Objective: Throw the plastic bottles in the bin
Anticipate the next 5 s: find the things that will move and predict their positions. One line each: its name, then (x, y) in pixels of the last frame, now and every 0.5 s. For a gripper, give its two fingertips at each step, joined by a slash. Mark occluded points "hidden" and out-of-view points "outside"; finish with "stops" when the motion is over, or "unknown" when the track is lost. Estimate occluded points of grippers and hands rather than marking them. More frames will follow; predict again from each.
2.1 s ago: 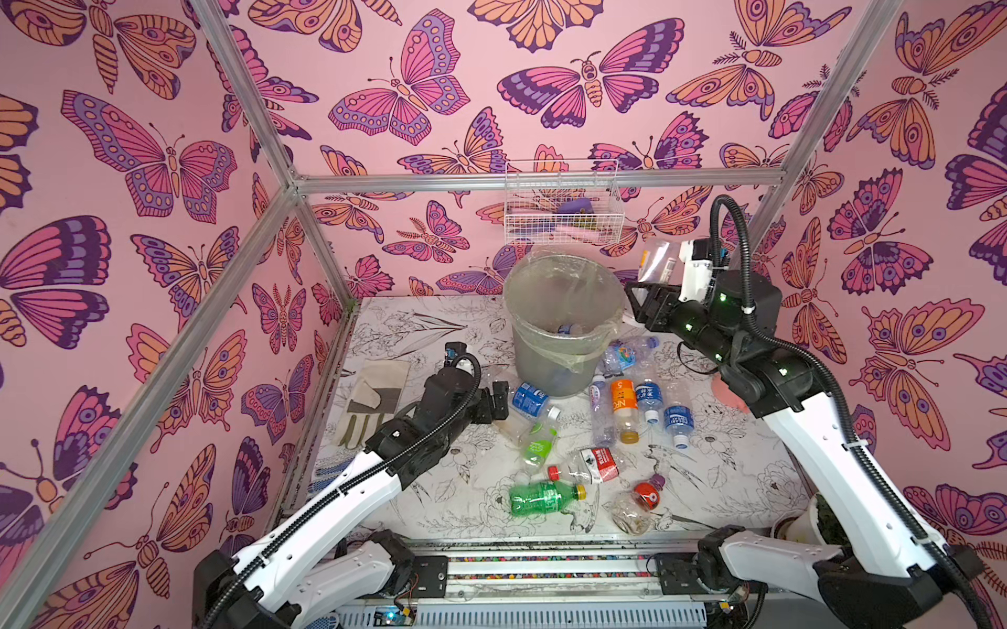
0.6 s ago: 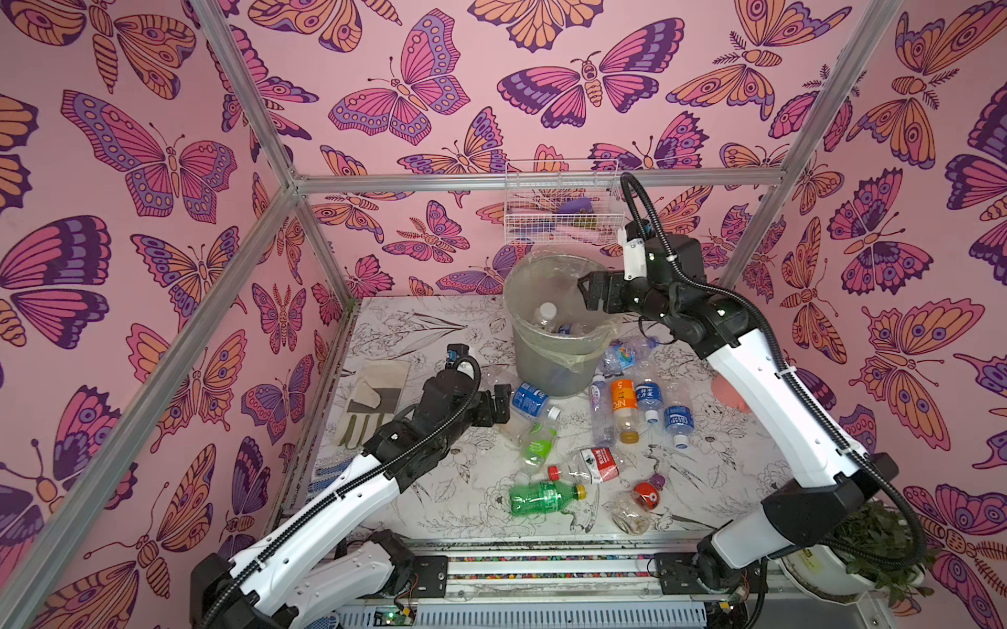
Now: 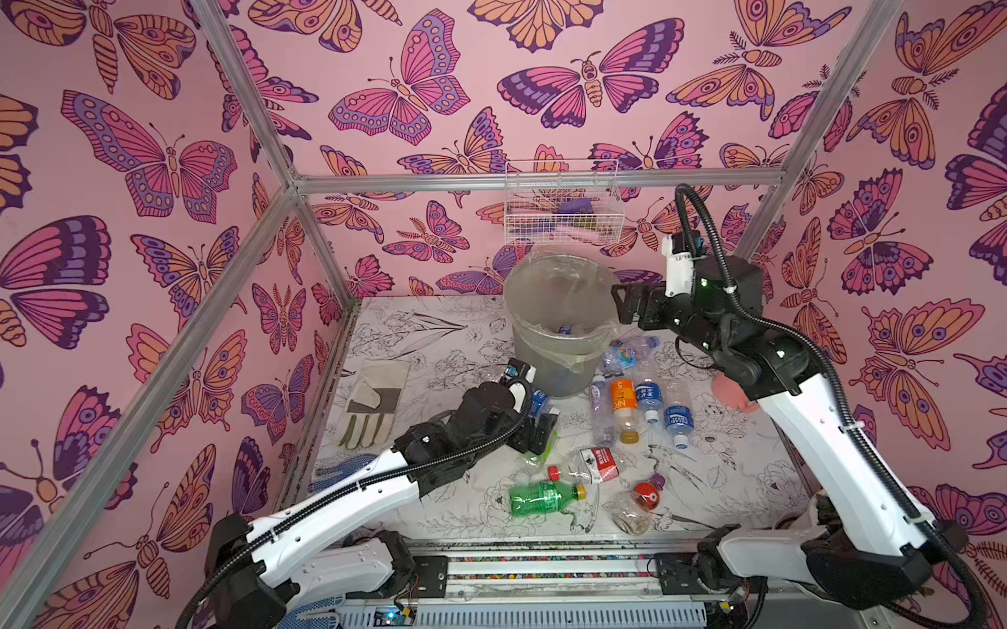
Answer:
robot's left gripper: (516, 399)/(556, 418) (571, 453)/(602, 483) (605, 476)/(631, 508) (618, 489)/(641, 517) (620, 492)/(643, 519) (621, 495)/(646, 524) (624, 492)/(649, 523) (620, 489)/(646, 522) (621, 488)/(643, 516) (617, 483)/(637, 511) (617, 474)/(637, 503)
robot's right gripper: (613, 288)/(658, 286) (659, 297)/(702, 310) (697, 302)/(734, 329) (712, 319)/(746, 352) (716, 321)/(748, 354) (719, 321)/(752, 355) (723, 322)/(756, 357) (725, 325)/(758, 359) stops

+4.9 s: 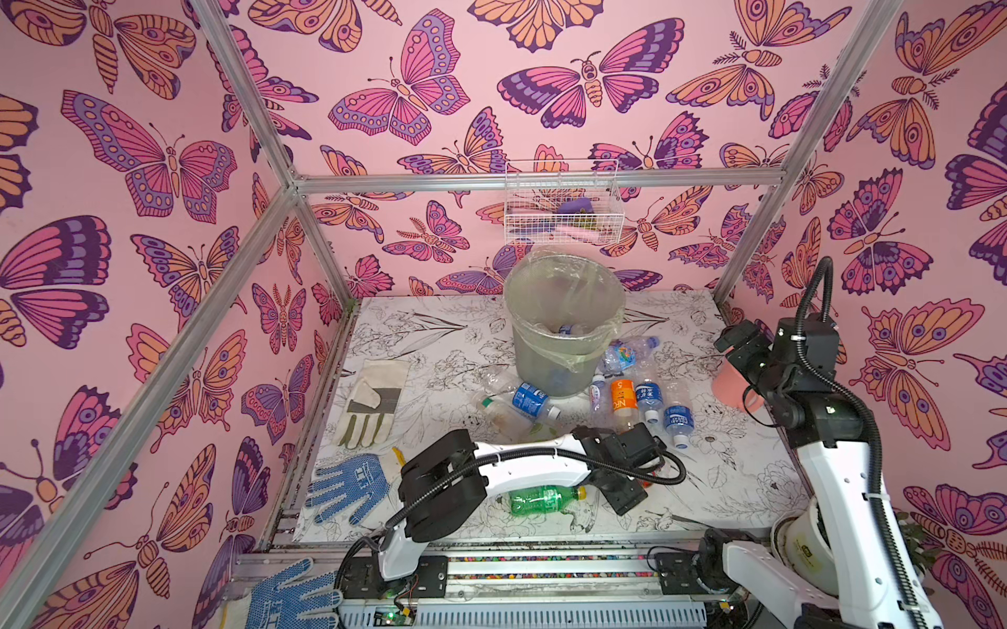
red-label bottle with purple cap: (632, 491) (637, 461) (631, 420) (605, 357) (582, 318) (569, 302) (571, 315) (570, 327) (563, 332) stops
robot's left gripper: (615, 476)/(635, 505) (618, 453)/(640, 481) (611, 417)/(634, 444) (587, 364)/(614, 389) (557, 324)/(587, 344) (547, 304)/(577, 321) (537, 294)/(579, 307) (522, 289)/(566, 303) (508, 319)/(552, 333) (472, 347)/(514, 350) (448, 357)/(489, 351)
robot's right gripper: (726, 329)/(759, 365) (725, 331)/(758, 366) (723, 335)/(755, 369) (717, 340)/(750, 373) (710, 345)/(741, 377) (706, 347)/(737, 379) (702, 349)/(732, 381) (697, 348)/(726, 378) (656, 360)/(682, 378) (577, 425)/(599, 406) (557, 491)/(571, 455)

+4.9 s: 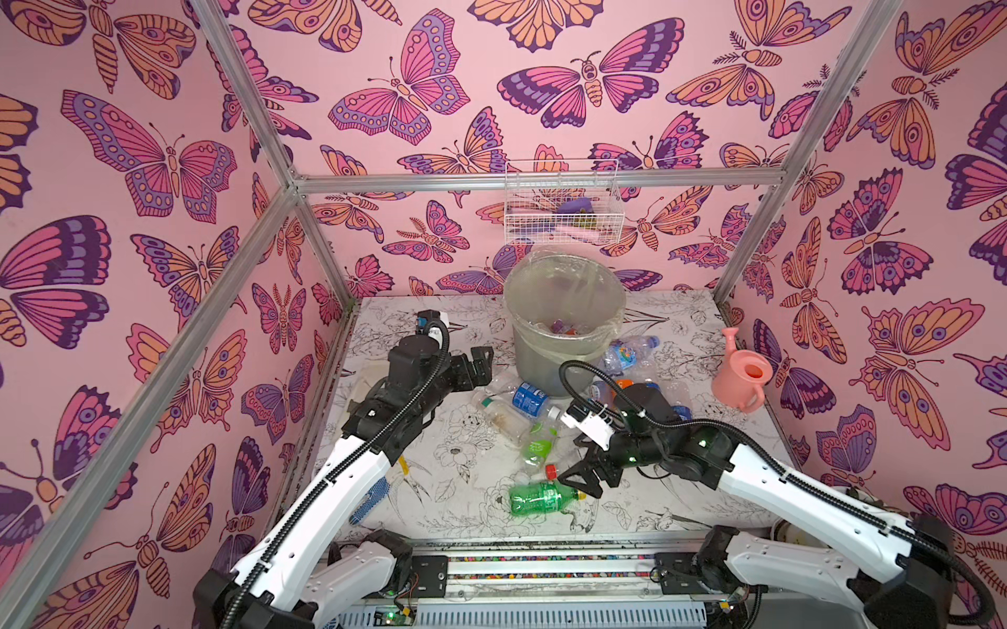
green bottle with yellow cap: (544, 498) (544, 498) (544, 498) (544, 498) (543, 495) (539, 490) (537, 476) (541, 456) (554, 409) (568, 365) (584, 365)
robot's left gripper: (452, 355)/(492, 351) (444, 360)/(484, 353) (441, 362)/(480, 353) (438, 364)/(477, 355) (436, 365)/(475, 356) (436, 366)/(475, 356) (435, 366)/(474, 356) (438, 364)/(477, 355) (457, 380)/(492, 371) (483, 392)/(518, 384) (489, 390)/(523, 382)
robot's right gripper: (560, 480)/(575, 445) (552, 514)/(564, 475) (544, 517)/(553, 481) (542, 517)/(549, 483) (544, 510)/(551, 482) (541, 506)/(547, 480) (536, 492)/(544, 465) (542, 468)/(551, 440) (556, 422)/(571, 395) (559, 378)/(579, 354) (582, 383)/(604, 360)

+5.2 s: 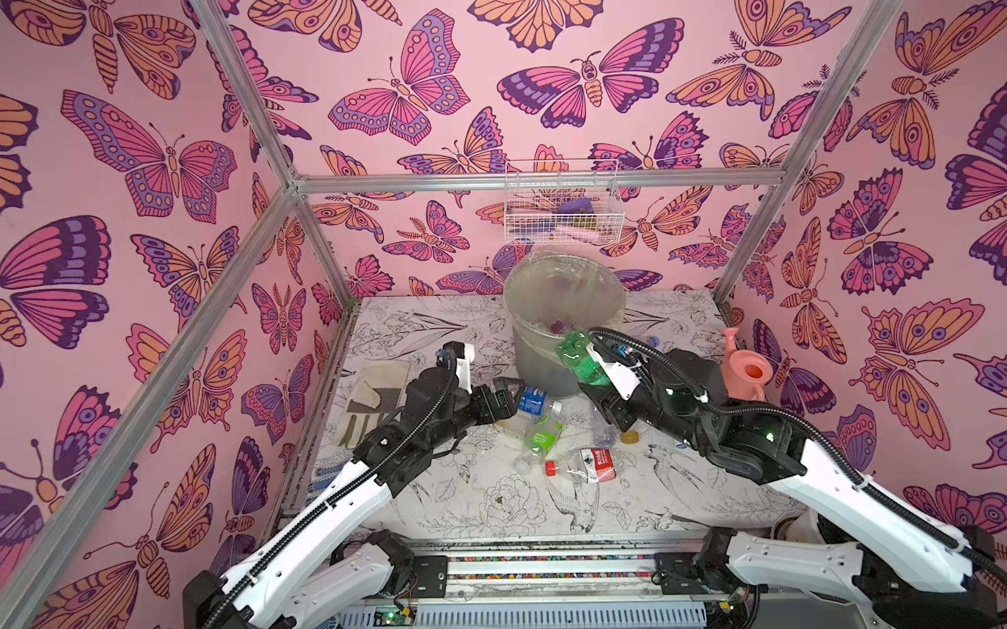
green bottle with yellow cap: (590, 365) (577, 357) (576, 320) (582, 280) (562, 303) (540, 329) stops
robot's left gripper: (491, 390)/(525, 383) (492, 390)/(527, 387) (498, 395)/(533, 393) (494, 396)/(529, 393) (487, 401)/(523, 395) (483, 402)/(519, 394) (469, 398)/(503, 387) (470, 384)/(501, 374) (477, 385)/(504, 377) (478, 385)/(495, 380) (472, 382)/(486, 378)
robot's right gripper: (580, 385)/(602, 362) (568, 379)/(590, 357) (564, 345)/(587, 326) (569, 303)/(594, 290) (560, 291)/(584, 281) (562, 290)/(604, 275) (580, 309)/(622, 295) (588, 329)/(630, 317) (593, 336)/(635, 324) stops

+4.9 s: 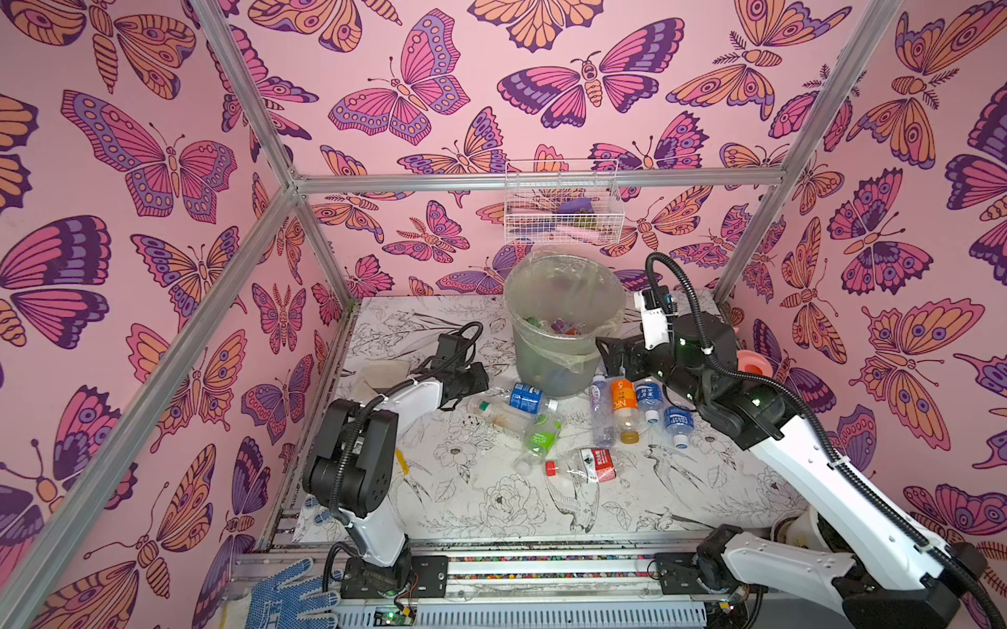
blue-label water bottle: (518, 395) (489, 398) (488, 398) (488, 399) (488, 399) (483, 399) (479, 399) (468, 377) (453, 347) (456, 300) (507, 270)
robot's left gripper: (475, 383)/(489, 379) (438, 395)/(451, 389) (450, 381)/(480, 374) (468, 383)/(501, 386) (473, 392)/(505, 398) (469, 395)/(499, 402) (468, 403)/(489, 407) (465, 390)/(481, 393) (445, 356)/(464, 358) (454, 308)/(475, 309) (508, 277)/(527, 283)

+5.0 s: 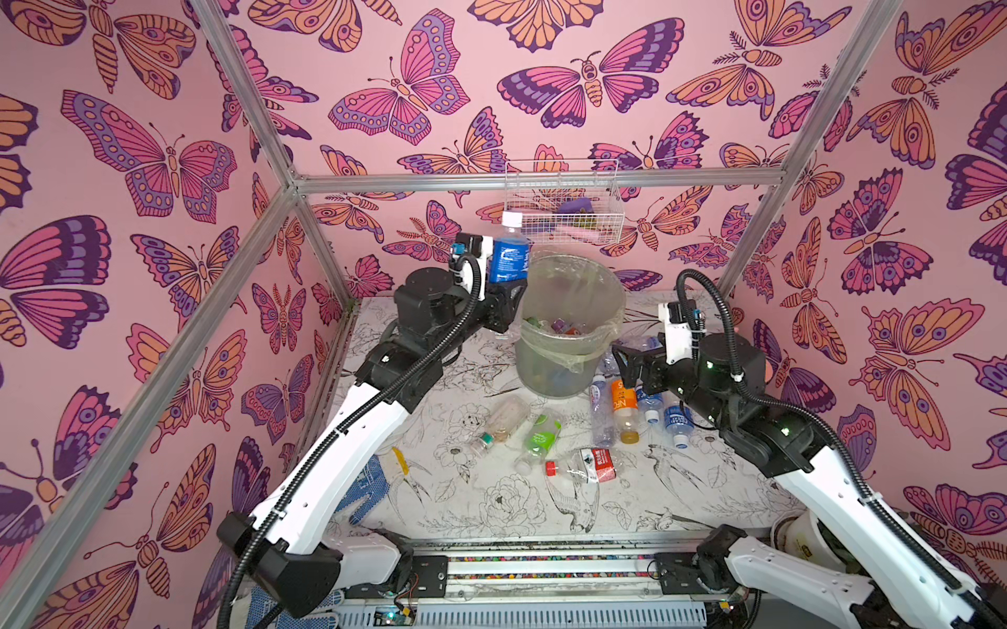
blue-label water bottle: (507, 270) (532, 255) (552, 252) (558, 291) (554, 322) stops
robot's left gripper: (508, 277)/(527, 283) (531, 263)/(551, 269) (549, 257)/(568, 263) (553, 259)/(590, 273) (556, 249)/(598, 274) (521, 261)/(568, 290) (486, 305)/(533, 329) (470, 337)/(516, 355) (468, 364)/(511, 377) (467, 392)/(507, 399) (461, 401)/(500, 407)
robot's right gripper: (613, 348)/(657, 338) (613, 350)/(656, 341) (616, 353)/(659, 344) (619, 353)/(664, 344) (620, 353)/(664, 345) (645, 323)/(688, 334) (658, 318)/(691, 346) (654, 325)/(671, 360) (653, 315)/(670, 350) (645, 308)/(662, 337) (624, 319)/(643, 347)

